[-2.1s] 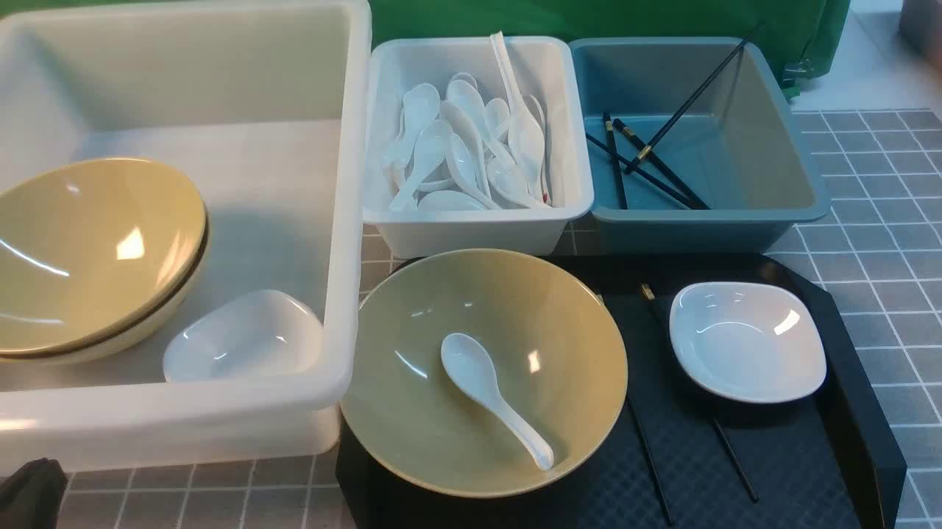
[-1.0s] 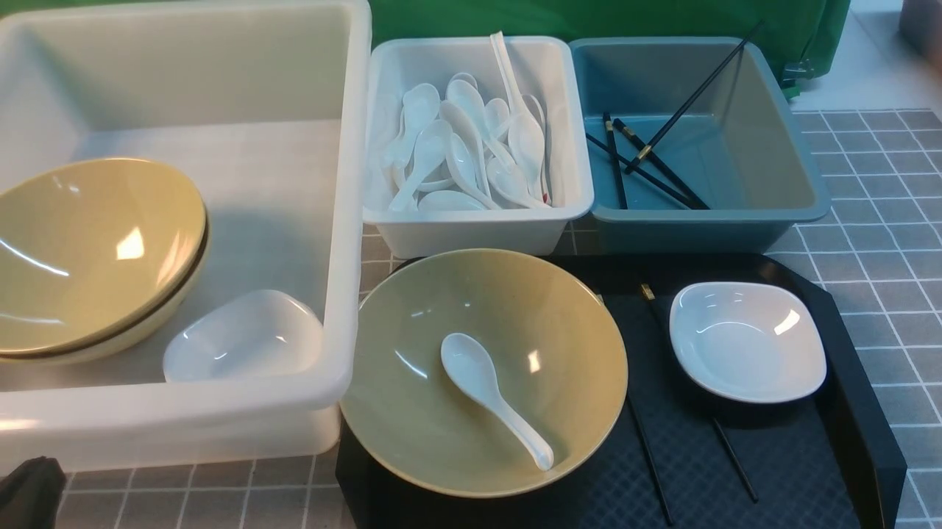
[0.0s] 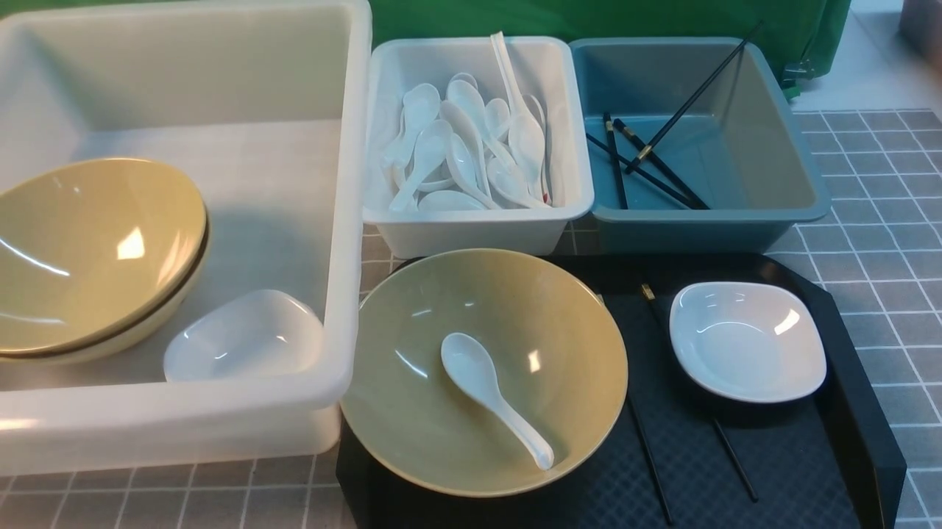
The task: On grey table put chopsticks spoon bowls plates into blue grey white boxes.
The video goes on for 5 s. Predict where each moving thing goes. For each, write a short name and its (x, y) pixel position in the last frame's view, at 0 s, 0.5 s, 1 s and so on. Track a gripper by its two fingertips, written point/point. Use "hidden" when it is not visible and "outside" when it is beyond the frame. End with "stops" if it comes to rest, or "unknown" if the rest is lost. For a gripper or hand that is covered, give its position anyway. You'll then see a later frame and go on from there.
white soup spoon: (495, 400) (495, 400) (495, 400) (495, 400) (486, 413) (484, 404) (482, 402) (483, 365) (482, 223) (474, 76) hidden
large tan bowl: (483, 373) (483, 373) (483, 373) (483, 373) (489, 372) (490, 372) (490, 372) (490, 372) (490, 372) (490, 372) (506, 375)
robot's left gripper: outside (228, 187)/(229, 187) (515, 349)/(517, 350) (488, 384)/(541, 416) (499, 405)/(510, 412) (513, 346)/(513, 346) (504, 357)/(522, 374) (476, 409)/(484, 418) (544, 106)/(554, 114) (466, 133)/(502, 146) (588, 400)/(588, 400)
robot's right gripper: outside outside (898, 399)/(903, 397) (885, 402)/(889, 400) (884, 401)/(889, 399) stops

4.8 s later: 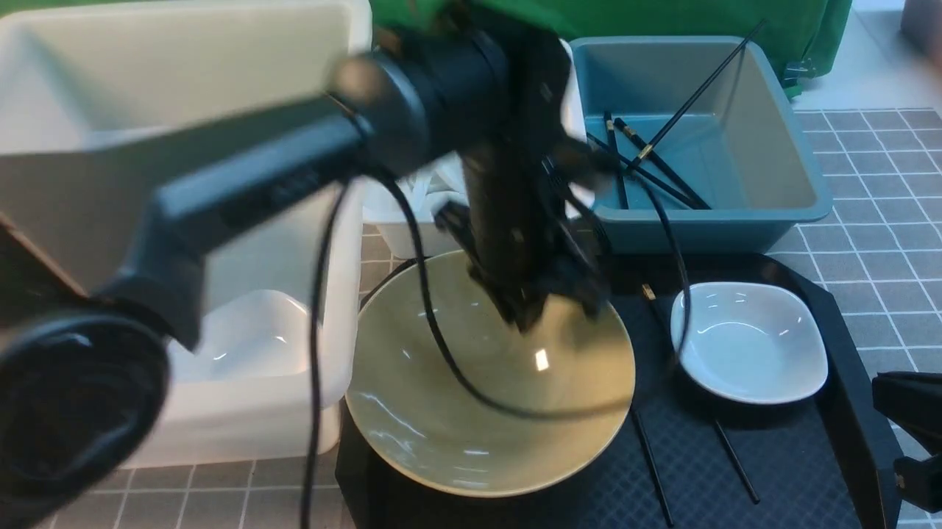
large tan bowl: (490, 372) (529, 380) (563, 384) (594, 386) (529, 226) (256, 155) (89, 190) (70, 230) (61, 249) stops
small white square dish: (748, 342) (748, 342) (748, 342) (748, 342) (748, 342) (748, 342) (748, 342) (748, 342) (748, 342) (744, 345) (731, 356)
robot's left gripper: (524, 315)/(531, 319) (621, 342)/(626, 346) (477, 265)/(524, 296) (492, 308)/(504, 317) (494, 193)/(496, 193) outside outside outside/(14, 91) (182, 270)/(182, 270) (133, 300)/(133, 300) (127, 359)/(127, 359)
robot's right gripper: (883, 395)/(889, 393) (883, 395)/(888, 393) (881, 396)/(887, 394) (880, 395)/(886, 393) (880, 399)/(886, 397) (880, 399)/(886, 397) (880, 399)/(886, 397) (877, 402)/(883, 400) (801, 393)/(847, 377) (728, 362)/(750, 354) (713, 348)/(755, 332)

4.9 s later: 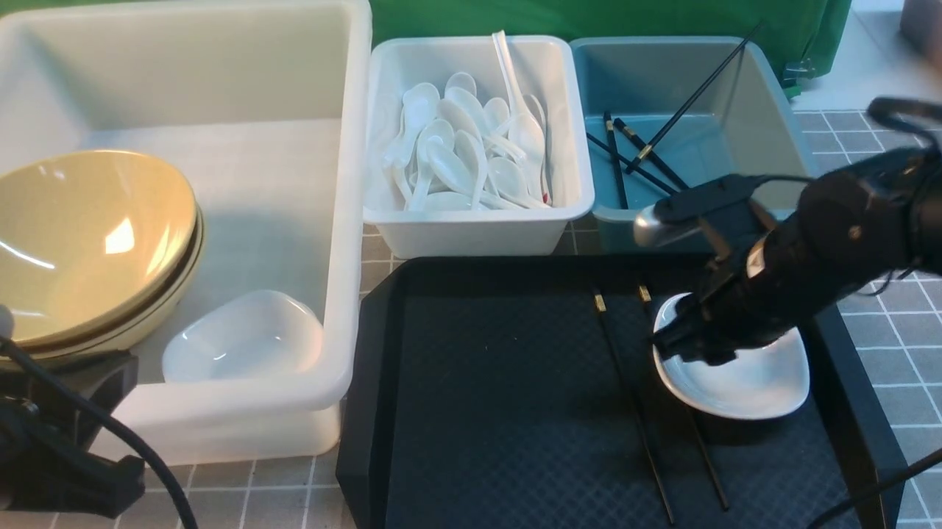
small white square dish: (732, 356) (727, 356) (679, 337) (452, 243) (277, 255) (238, 334) (240, 344) stops
black chopstick with gold band: (634, 404) (634, 404) (634, 404) (634, 404) (634, 404) (634, 404) (638, 406) (646, 412) (655, 418) (658, 420) (639, 436)
black chopstick with gold band: (683, 392) (679, 392) (672, 393) (657, 396) (648, 398) (648, 398) (654, 397) (671, 392) (688, 388) stops
robot's left gripper: (128, 365)/(129, 365) (126, 352)/(127, 352) (93, 334)/(93, 334) (12, 329)/(12, 329) stops
robot's right gripper: (685, 350)/(714, 338) (757, 351)/(816, 340) (753, 357)/(777, 352) (692, 187)/(699, 186) (260, 214)/(268, 209) (254, 276)/(298, 234) (648, 324)/(698, 297) (617, 403)/(658, 382) (654, 365)/(658, 362) (655, 345)/(664, 339) (616, 408)/(621, 404)

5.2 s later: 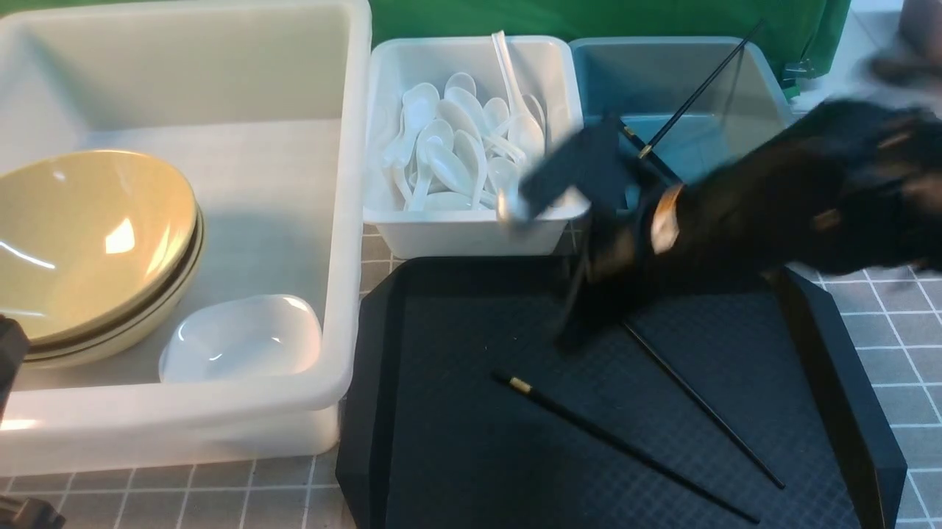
black chopstick with gold band: (626, 447) (598, 475) (598, 475) (598, 475) (598, 475) (592, 465) (586, 456) (624, 318) (673, 149) (656, 156) (650, 167)
black chopstick with gold band: (686, 386) (686, 386) (671, 395) (645, 129) (670, 122) (658, 145) (647, 167) stops
robot's right gripper: (565, 292)/(568, 290) (649, 307)/(663, 295) (634, 369)/(645, 359) (606, 51)/(613, 46) (647, 138)/(685, 124) (546, 454)/(566, 416) (526, 454)/(529, 447) outside (657, 94)/(687, 86) (788, 168)/(792, 165) (809, 393)/(813, 391)

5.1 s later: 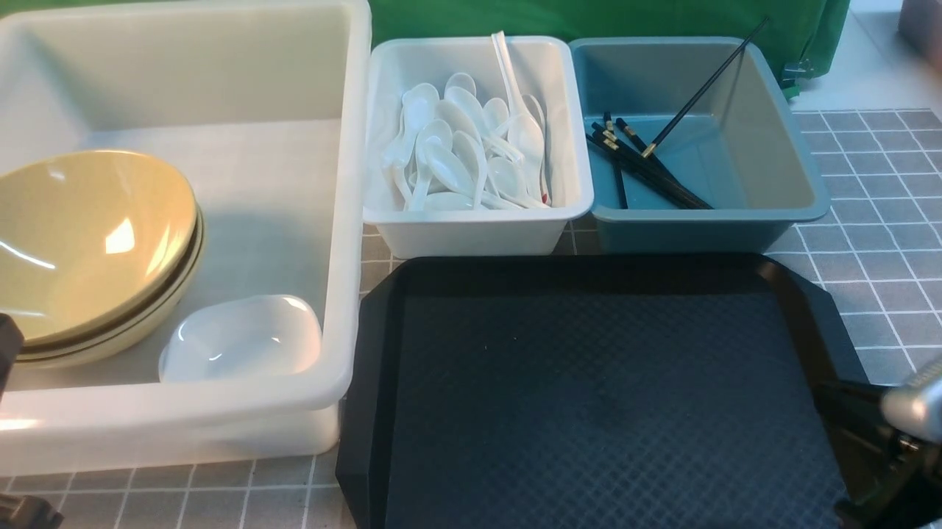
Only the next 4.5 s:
robot's left gripper: (6, 324)/(6, 325) (6, 325)/(7, 325) (6, 325)/(7, 325) (8, 327)/(8, 327) outside (29, 472)/(30, 472) stops
robot's right gripper: (822, 399)/(826, 396) outside outside outside outside stops

